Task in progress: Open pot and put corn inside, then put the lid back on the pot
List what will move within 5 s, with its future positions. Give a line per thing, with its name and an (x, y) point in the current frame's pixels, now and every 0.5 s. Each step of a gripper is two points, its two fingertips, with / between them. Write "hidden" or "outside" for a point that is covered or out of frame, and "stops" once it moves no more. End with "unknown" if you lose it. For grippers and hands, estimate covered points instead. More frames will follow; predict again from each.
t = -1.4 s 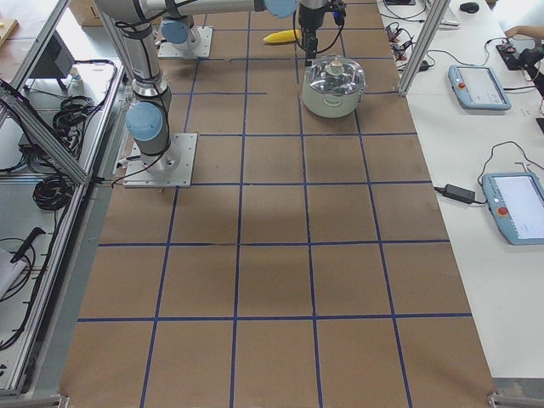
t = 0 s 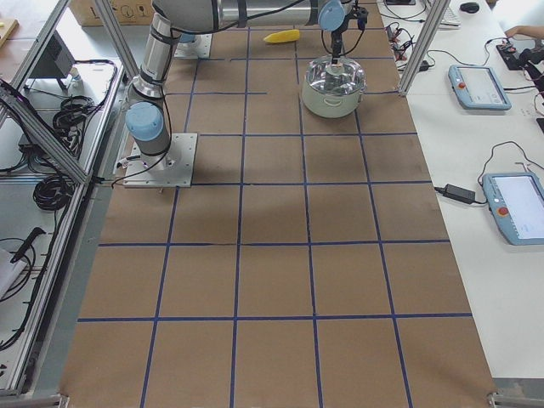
glass pot lid: (335, 75) (335, 75) (335, 75) (336, 74) (338, 74) (342, 82) (348, 111) (346, 136) (342, 149) stops
yellow corn cob: (282, 37) (282, 37) (282, 37) (282, 37) (282, 37) (283, 36) (290, 30) (301, 15) (311, 12) (320, 29) (328, 47)
right gripper: (335, 65)/(334, 59) (336, 67)/(335, 61) (336, 69)/(335, 64) (337, 70)/(336, 65) (340, 69)/(339, 65) (346, 76)/(345, 72) (352, 107)/(351, 103) (350, 134)/(350, 128) (347, 148)/(346, 142) stops
left gripper: outside outside outside (290, 38)/(290, 32) (290, 39)/(290, 34) (291, 38)/(291, 33) (297, 33)/(297, 27) (308, 18)/(308, 12) (319, 16)/(319, 9) (329, 32)/(329, 25) (337, 54)/(337, 47)

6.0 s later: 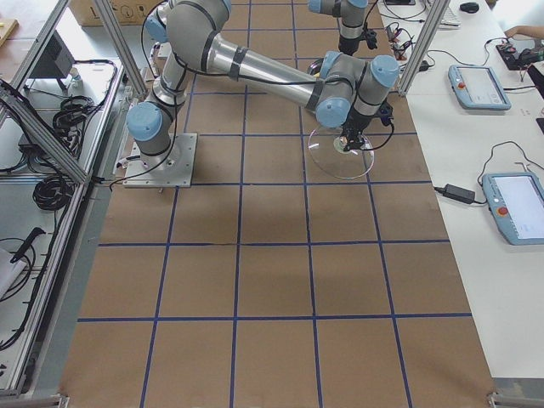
glass pot lid: (341, 151) (342, 145) (343, 133) (340, 103) (337, 73) stops
right gripper: (346, 150)/(345, 145) (347, 145)/(347, 139) (347, 131)/(347, 126) (344, 100)/(343, 95) (340, 69)/(339, 65) (338, 69)/(337, 65) (337, 70)/(336, 65) (336, 70)/(335, 65) (336, 70)/(336, 65) (338, 68)/(337, 63) (331, 68)/(331, 62)
left gripper: (343, 80)/(342, 73) (346, 66)/(345, 59) (348, 56)/(347, 49) outside outside outside outside outside outside outside outside

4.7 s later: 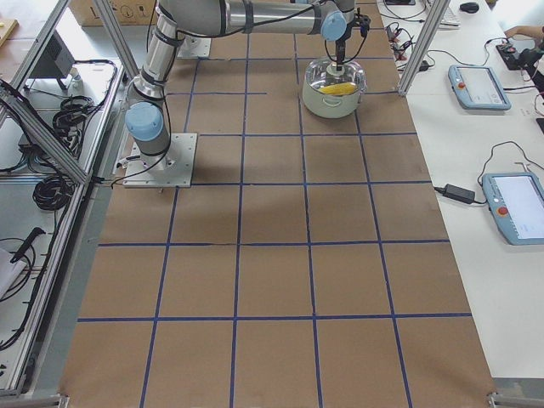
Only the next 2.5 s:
right gripper: (339, 67)/(338, 61) (325, 68)/(325, 63) (311, 70)/(311, 64) (303, 70)/(303, 64) (304, 70)/(304, 64) (309, 71)/(309, 65)

